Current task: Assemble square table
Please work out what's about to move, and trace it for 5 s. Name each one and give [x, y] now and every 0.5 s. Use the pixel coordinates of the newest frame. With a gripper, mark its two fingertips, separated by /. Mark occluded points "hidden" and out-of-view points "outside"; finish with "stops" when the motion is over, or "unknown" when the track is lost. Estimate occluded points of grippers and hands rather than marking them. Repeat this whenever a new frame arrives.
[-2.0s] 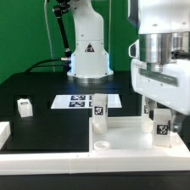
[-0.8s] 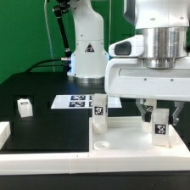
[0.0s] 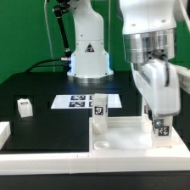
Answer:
gripper: [154, 120]/[158, 125] [154, 118]/[158, 128] [149, 118]/[176, 127] [150, 121]/[186, 123] [154, 121]/[176, 124] [158, 120]/[171, 124] [162, 121]/[165, 127] [162, 121]/[178, 130] [155, 123]/[184, 130] [144, 130]/[180, 131] [153, 130]/[169, 132]

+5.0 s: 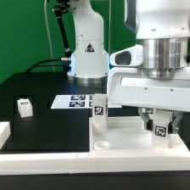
gripper: [153, 130]/[169, 132] [151, 128]/[162, 132] [152, 126]/[153, 132] [155, 125]/[152, 131] [155, 123]/[149, 135] [154, 96]/[150, 106] [153, 98]/[148, 109] [115, 82]/[114, 87] [116, 84]/[116, 90] [84, 79]/[90, 82] [69, 86]/[84, 89]

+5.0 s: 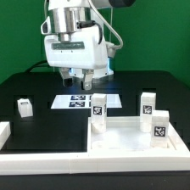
gripper: [69, 86]/[84, 89] [45, 88]/[68, 89] [24, 94]/[49, 94] [19, 99]/[45, 96] [21, 104]/[45, 99] [23, 111]/[48, 107] [19, 108]/[43, 101] [17, 104]/[40, 97] [10, 101]/[34, 97] [11, 104]/[34, 102] [17, 103]/[27, 102]

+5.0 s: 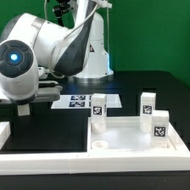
white table leg: [23, 107] [24, 104] [28, 89] [27, 77] [26, 75] [38, 78] [59, 80] [76, 88] [83, 94] [89, 100] [95, 106]
gripper: [17, 103]/[27, 102] [17, 103]/[27, 102] [21, 87]/[32, 86] [23, 85]/[35, 84] [17, 75]/[30, 74] [39, 77]/[53, 77] [41, 74]/[56, 75] [64, 84]/[79, 85] [93, 92]/[109, 92] [49, 90]/[64, 91] [89, 104]/[104, 102]

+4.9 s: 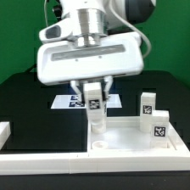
white table leg: [94, 105] [96, 112] [97, 120] [99, 128] [99, 128] [100, 128] stops
gripper: [81, 102]/[96, 101] [85, 113]/[100, 112] [88, 120]/[103, 119] [90, 125]/[105, 124] [93, 128]/[108, 128] [91, 128]/[110, 128] [84, 128]/[118, 127] [82, 116]/[116, 114] [89, 113]/[124, 107] [90, 113]/[124, 108] [85, 122]/[119, 119]

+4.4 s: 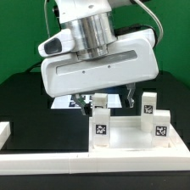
gripper: [90, 113]/[124, 108] [85, 119]/[119, 115] [87, 125]/[114, 123] [93, 124]/[107, 124] [98, 123]/[103, 128] [98, 121]/[109, 127] [91, 119]/[120, 123] [84, 127]/[118, 123] [94, 126]/[109, 125] [96, 124]/[107, 126] [102, 123]/[103, 129]

